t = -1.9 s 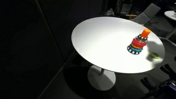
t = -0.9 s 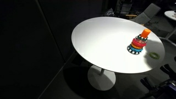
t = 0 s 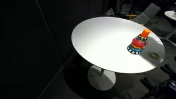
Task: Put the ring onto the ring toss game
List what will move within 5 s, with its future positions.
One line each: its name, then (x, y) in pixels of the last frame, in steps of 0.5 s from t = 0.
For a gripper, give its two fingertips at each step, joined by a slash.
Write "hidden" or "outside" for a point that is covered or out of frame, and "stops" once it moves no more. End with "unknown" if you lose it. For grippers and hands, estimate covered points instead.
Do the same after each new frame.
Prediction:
gripper: outside outside/(175, 33) (175, 31)/(173, 34) (175, 31)/(173, 35) (171, 36)/(168, 40) (167, 41)/(164, 46) (164, 46)/(160, 51) (161, 50)/(157, 55) (159, 52)/(155, 57) (158, 52)/(154, 57) (157, 53)/(153, 58)

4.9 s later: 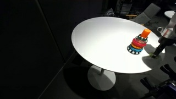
green ring: (155, 56) (155, 56) (154, 54) (154, 51) (155, 45) (155, 39) (153, 34) (152, 28) (150, 27) stops
gripper: (158, 53)/(153, 58) (157, 53)/(153, 58) (156, 53)/(152, 57) (155, 49)/(151, 53) (156, 44)/(152, 48) (158, 38)/(154, 41) (157, 31)/(153, 34) (154, 27)/(150, 29) (151, 26)/(147, 28) (150, 28)/(146, 30) (150, 29)/(147, 31)

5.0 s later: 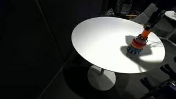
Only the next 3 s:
green ring: (149, 28) (150, 28) (150, 30) (149, 30) (146, 29) (145, 32) (143, 34)
gripper: (150, 29)/(147, 31) (152, 28)/(148, 30) (151, 30)/(147, 32) (151, 29)/(147, 32) (148, 29)/(144, 31) (147, 32)/(142, 34) (150, 30)/(146, 33)

